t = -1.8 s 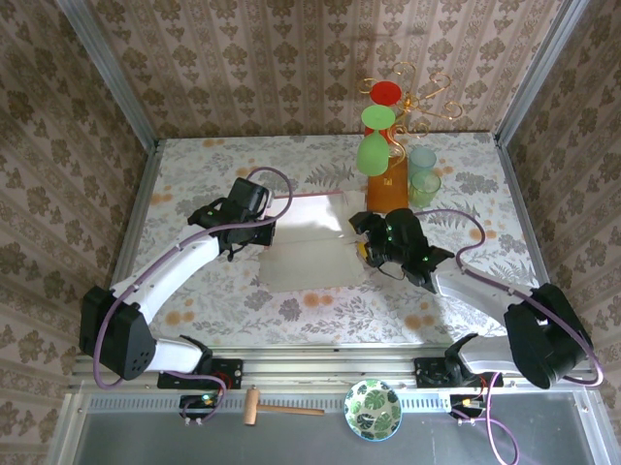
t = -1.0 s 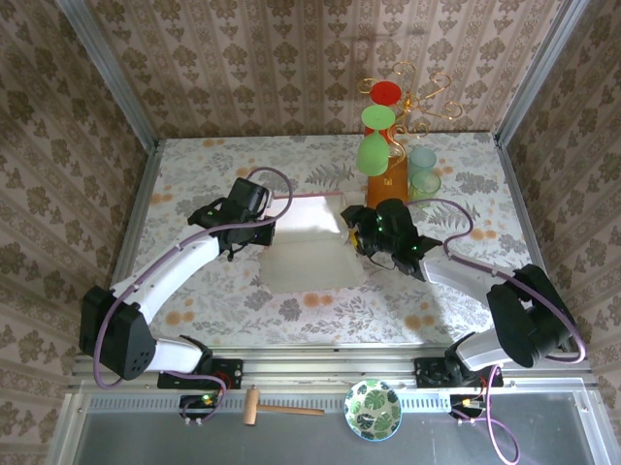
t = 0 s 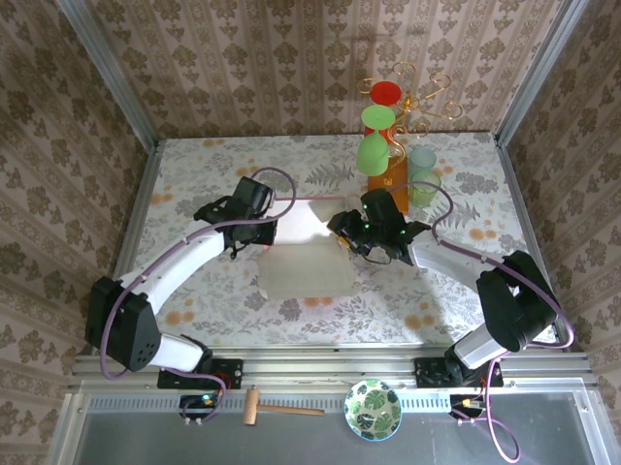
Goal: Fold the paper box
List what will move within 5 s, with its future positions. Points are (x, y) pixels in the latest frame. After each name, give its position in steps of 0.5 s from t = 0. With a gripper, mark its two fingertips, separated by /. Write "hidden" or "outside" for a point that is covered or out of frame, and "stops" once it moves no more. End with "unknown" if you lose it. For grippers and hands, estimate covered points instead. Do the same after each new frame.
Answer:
pink and white paper box: (308, 248) (306, 237) (310, 236) (311, 241) (310, 243) (310, 243) (312, 242) (313, 241) (314, 239) (310, 232) (308, 232)
robot's left gripper: (266, 231)/(267, 231) (262, 227)/(263, 227) (267, 222)/(268, 222) (276, 229)/(277, 229) (277, 226)/(278, 227) (280, 226)/(280, 227) (280, 226)/(281, 227) (281, 227)/(281, 227) (280, 227)/(281, 227) (276, 222)/(276, 222) (277, 221)/(278, 222)
robot's right gripper: (329, 228)/(338, 238) (345, 189)/(357, 197) (385, 203)/(390, 206) (369, 217)/(373, 218) (364, 218)/(368, 218) (358, 217)/(363, 217) (354, 214)/(360, 214) (356, 216)/(363, 214) (361, 213)/(367, 212) (368, 209)/(376, 209) (358, 209)/(364, 208)

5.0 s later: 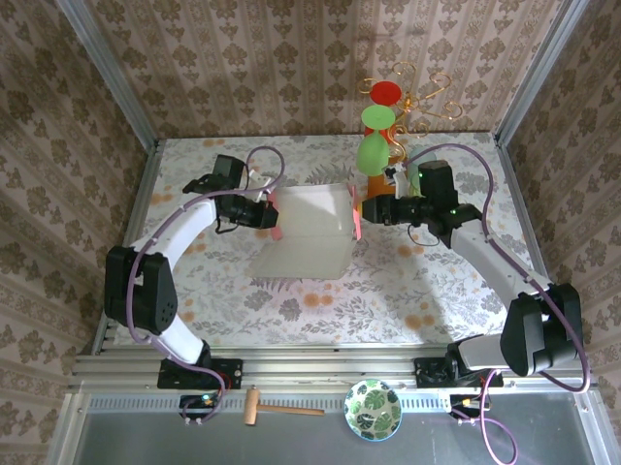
robot's right gripper: (357, 209)/(364, 208) (348, 207)/(356, 205) (344, 208)/(355, 205) (340, 206)/(352, 202) (339, 207)/(349, 204) (340, 205)/(349, 203) (347, 203)/(348, 203) (353, 201)/(353, 201) (356, 203)/(356, 203) (357, 203)/(357, 203) (354, 211)/(354, 211)

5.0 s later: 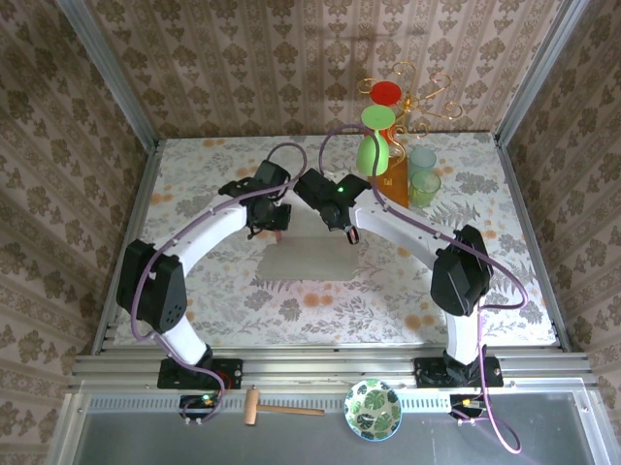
pink and white paper box: (310, 238) (311, 243) (312, 249) (312, 252) (313, 251) (315, 249) (315, 248) (314, 251) (316, 253) stops
robot's left gripper: (277, 222)/(277, 222) (282, 230)/(282, 231) (277, 238)/(278, 238) (275, 245)/(275, 245) (275, 243)/(276, 243) (276, 244)/(277, 244) (277, 244)/(278, 244) (277, 244)/(278, 244) (275, 243)/(279, 243) (276, 234)/(283, 234) (279, 242)/(283, 242)
robot's right gripper: (354, 210)/(354, 210) (356, 220)/(356, 220) (349, 225)/(349, 225) (344, 233)/(348, 232) (344, 234)/(351, 234) (344, 229)/(349, 228) (349, 228)/(349, 228) (350, 229)/(351, 229) (351, 232)/(352, 232) stops

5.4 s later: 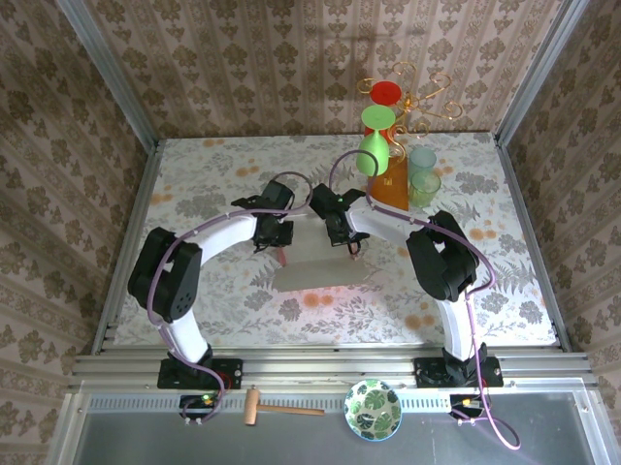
pink and white paper box: (318, 254) (317, 254) (316, 255) (317, 255) (318, 256) (316, 256) (314, 255) (314, 254) (313, 245) (313, 238) (315, 245)
robot's left gripper: (280, 240)/(281, 240) (278, 238)/(279, 238) (279, 238)/(280, 238) (275, 242)/(287, 242) (279, 247)/(283, 247) (279, 246)/(279, 246) (276, 244)/(278, 244) (275, 228)/(288, 228) (243, 215)/(252, 211) (227, 221)/(239, 213) (240, 228)/(253, 223)
robot's right gripper: (353, 235)/(354, 235) (353, 236)/(353, 236) (352, 237)/(353, 237) (355, 239)/(355, 239) (355, 239)/(356, 239) (354, 239)/(354, 239) (351, 240)/(352, 240) (353, 242)/(354, 242) (353, 250)/(354, 250) (345, 268)/(346, 268) (342, 284)/(342, 284)

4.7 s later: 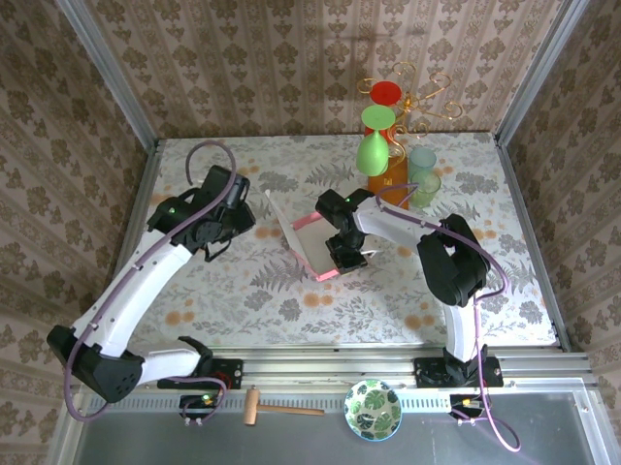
pink and white paper box: (314, 241) (315, 247) (320, 248) (318, 250) (309, 254) (306, 253) (302, 253) (299, 250) (296, 244) (299, 245) (301, 246)
robot's left gripper: (232, 224)/(244, 218) (245, 233)/(262, 227) (266, 229)/(285, 225) (283, 220)/(294, 220) (280, 210)/(281, 210) (283, 207)/(283, 208) (289, 216)/(289, 216) (289, 216)/(289, 216) (285, 202)/(292, 215) (236, 219)/(250, 226) (248, 215)/(260, 222)
robot's right gripper: (342, 271)/(342, 271) (335, 278)/(337, 284) (331, 257)/(337, 275) (340, 242)/(351, 258) (358, 221)/(374, 227) (345, 223)/(363, 213) (334, 217)/(349, 200) (331, 217)/(338, 206) (331, 215)/(331, 215) (337, 218)/(337, 218) (337, 222)/(337, 222)

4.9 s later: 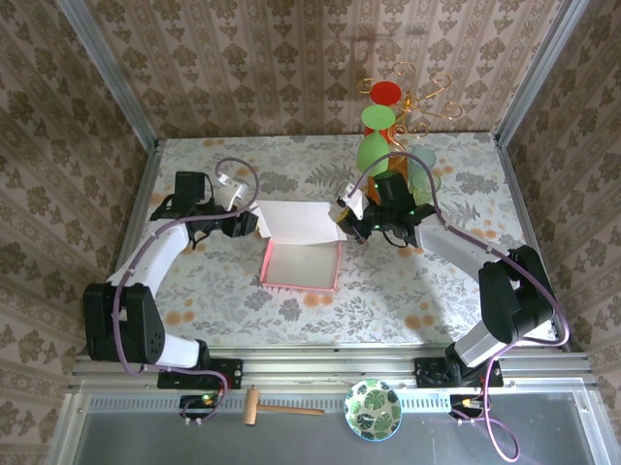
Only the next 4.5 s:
pink and white paper box: (301, 246) (300, 246) (299, 232) (299, 220) (298, 223) (299, 229) (299, 233) (300, 234) (298, 236) (304, 241)
robot's left gripper: (245, 214)/(258, 220) (258, 217)/(264, 220) (267, 209)/(267, 209) (259, 198)/(259, 198) (258, 206)/(258, 206) (260, 212)/(260, 212) (262, 215)/(262, 215) (261, 215)/(261, 215) (259, 223)/(259, 223) (264, 228)/(264, 228)
robot's right gripper: (337, 221)/(337, 221) (336, 221)/(336, 221) (339, 205)/(339, 205) (330, 191)/(330, 191) (327, 192)/(327, 192) (329, 197)/(329, 197) (332, 203)/(332, 203) (329, 207)/(329, 207) (328, 215)/(329, 215) (330, 235)/(340, 234)

